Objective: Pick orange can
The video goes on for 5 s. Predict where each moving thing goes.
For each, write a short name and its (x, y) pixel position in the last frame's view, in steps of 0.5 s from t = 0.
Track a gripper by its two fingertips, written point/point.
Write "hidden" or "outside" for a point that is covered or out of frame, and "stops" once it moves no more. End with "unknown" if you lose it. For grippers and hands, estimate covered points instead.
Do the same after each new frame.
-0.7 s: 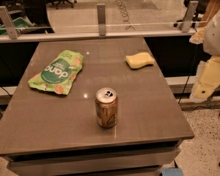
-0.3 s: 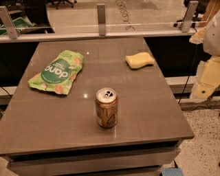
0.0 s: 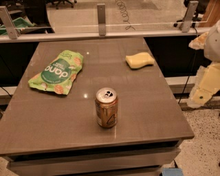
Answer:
orange can: (107, 108) (107, 108) (107, 108) (107, 108) (107, 108) (107, 108) (107, 108) (107, 108) (106, 108) (108, 106) (114, 102)
robot gripper: (189, 45)/(190, 105) (179, 63)/(175, 122) (162, 75)/(157, 135) (148, 80)/(143, 142) (146, 81)/(141, 143) (142, 83)/(136, 144) (132, 85)/(124, 143) (121, 86)/(111, 142) (108, 90)/(99, 131) (102, 92)/(93, 120) (108, 89)/(100, 114)

